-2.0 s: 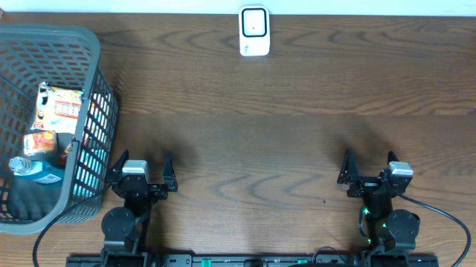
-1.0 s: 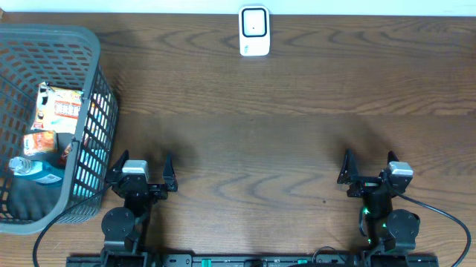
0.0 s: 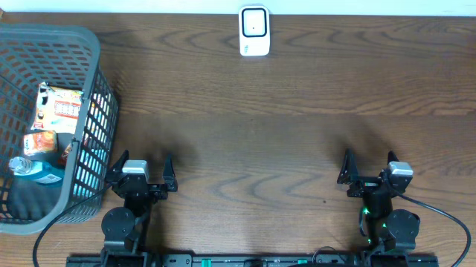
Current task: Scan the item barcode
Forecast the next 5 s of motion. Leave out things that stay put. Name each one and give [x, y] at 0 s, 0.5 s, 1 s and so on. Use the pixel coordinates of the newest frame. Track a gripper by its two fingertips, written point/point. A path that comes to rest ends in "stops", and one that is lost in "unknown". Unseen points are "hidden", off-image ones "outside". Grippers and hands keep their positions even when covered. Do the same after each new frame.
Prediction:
robot's left gripper: [129, 152]/[169, 153] [129, 152]/[169, 153] [129, 152]/[169, 153] [129, 152]/[169, 153] [133, 151]/[172, 154] [131, 140]/[173, 148] [137, 119]/[179, 127] [151, 126]/[190, 139] [126, 115]/[167, 112] [22, 127]/[49, 83] [14, 181]/[17, 134]

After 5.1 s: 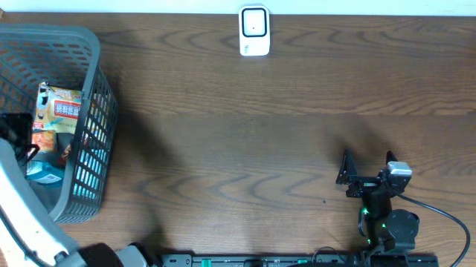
blue mouthwash bottle: [40, 172] [40, 172] [40, 172] [40, 172] [40, 174] [34, 151] [48, 105] [131, 90] [203, 100] [267, 111] [297, 117]
robot's left gripper: [18, 182]/[21, 137] [22, 188]/[32, 148] [19, 201]/[26, 162] [22, 194]/[28, 155] [28, 181]/[31, 168] [14, 172]/[15, 157] [16, 120]/[14, 104] [117, 93]/[122, 80] [221, 94]/[231, 86] [272, 108]/[282, 101] [271, 122]/[288, 112]

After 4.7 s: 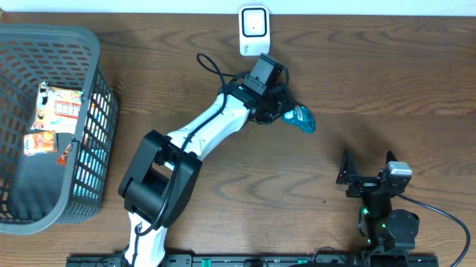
blue mouthwash bottle: [293, 115] [300, 119] [307, 122] [312, 125] stops
robot's left gripper: [284, 111]/[295, 103] [263, 126]/[281, 116] [241, 116]/[274, 106] [165, 64]/[211, 51] [69, 90]/[113, 61] [44, 100]/[85, 66] [16, 109]/[52, 66] outside [47, 157]/[56, 120] [78, 170]/[93, 136] [93, 167]/[96, 162]

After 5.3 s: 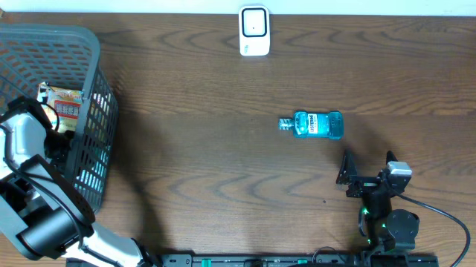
grey plastic basket: [51, 125] [51, 125] [51, 125] [55, 125] [60, 125] stops
light teal wipes packet: [90, 166] [90, 164] [90, 165] [98, 158] [103, 150] [80, 148] [65, 146] [66, 147] [68, 149] [60, 142] [41, 125]
small orange packet: hidden hidden [40, 141] [46, 142] [52, 144] hidden [54, 146] hidden hidden hidden [54, 146]
large yellow snack bag: [62, 109] [62, 109] [62, 109] [68, 110] [75, 111] stops
robot's left gripper: [93, 164]/[94, 163] [35, 140]/[44, 117] [59, 191]/[73, 161] [82, 177]/[94, 157] [107, 160]/[108, 159] [66, 127]/[66, 126] [13, 121]/[23, 105] [37, 173]/[50, 135] [59, 161]/[78, 131] [68, 157]/[76, 147] [42, 137]/[49, 126]

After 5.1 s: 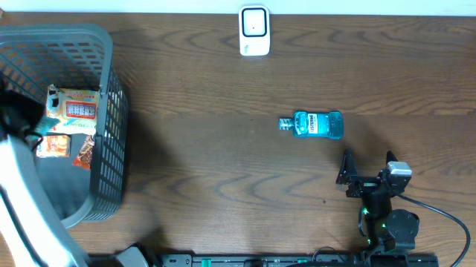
light teal wipes packet: [36, 120] [86, 84] [149, 103] [211, 123] [261, 139] stops
red candy bar: [89, 146] [89, 146] [89, 146] [89, 146] [89, 146] [89, 146] [89, 146] hidden [80, 143] [64, 124] [93, 119]
robot's left gripper: [19, 125]/[27, 111] [86, 88]/[97, 79] [232, 101]/[245, 99] [248, 136]/[281, 133] [191, 83]/[233, 76] [26, 141]/[50, 97] [75, 165]/[71, 129] [95, 170]/[89, 141] [96, 163]/[96, 162] [27, 148]/[26, 145] [111, 111]/[112, 110]

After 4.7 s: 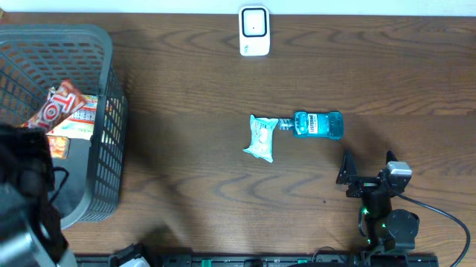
red candy bar: [54, 111] [119, 124] [184, 138] [235, 148] [232, 147] [229, 147] stops
robot's left gripper: [30, 135]/[29, 132] [161, 118]/[163, 117] [230, 125]/[232, 125] [219, 139]/[230, 137] [201, 138]/[231, 131] [132, 83]/[180, 76] [12, 158]/[27, 112] [51, 164]/[54, 132] [62, 162]/[65, 134] [63, 157]/[64, 145] [63, 154]/[64, 143]

